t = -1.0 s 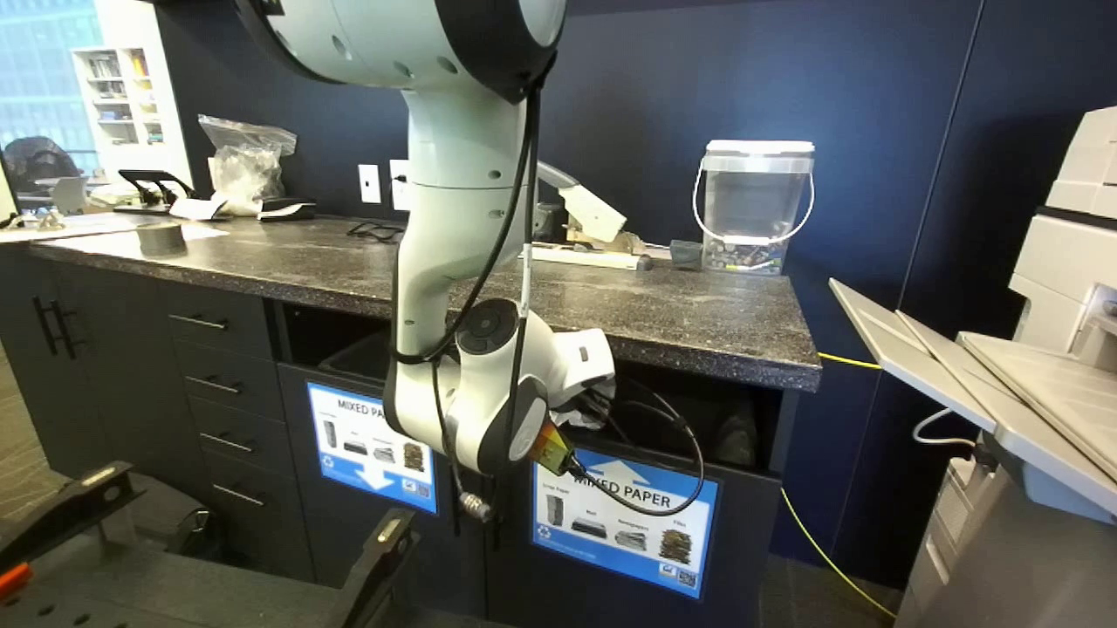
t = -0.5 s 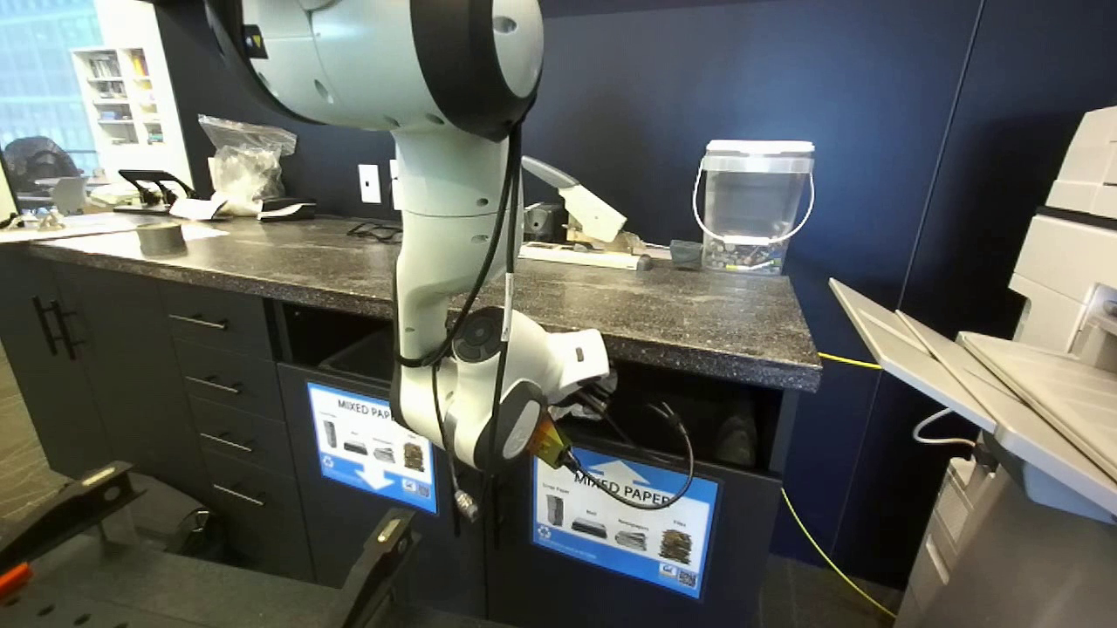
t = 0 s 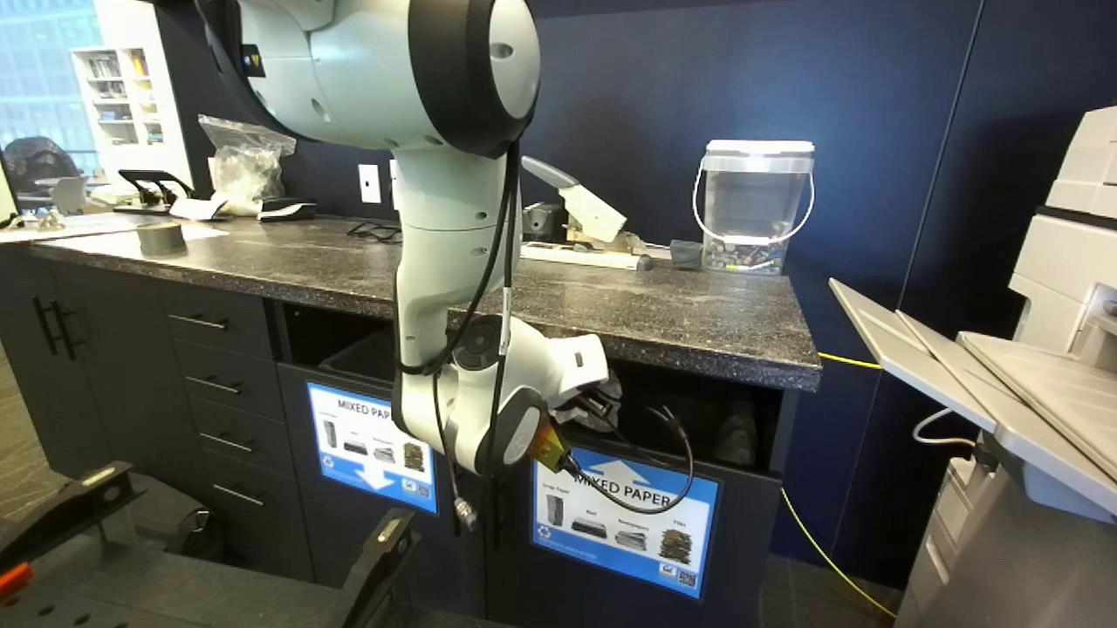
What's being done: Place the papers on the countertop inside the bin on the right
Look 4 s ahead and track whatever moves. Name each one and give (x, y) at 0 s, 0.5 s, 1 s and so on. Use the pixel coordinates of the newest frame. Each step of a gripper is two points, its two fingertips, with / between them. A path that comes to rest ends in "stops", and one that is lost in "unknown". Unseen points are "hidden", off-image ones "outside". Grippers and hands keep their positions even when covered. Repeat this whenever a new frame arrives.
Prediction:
gripper: (601, 407)/(581, 395) (605, 410)/(563, 390) (590, 398)/(542, 385) (563, 397)/(509, 392) (581, 385)/(518, 390) (579, 320)/(503, 324) (566, 208)/(475, 207) (464, 43)/(353, 43) (416, 20)/(303, 22)

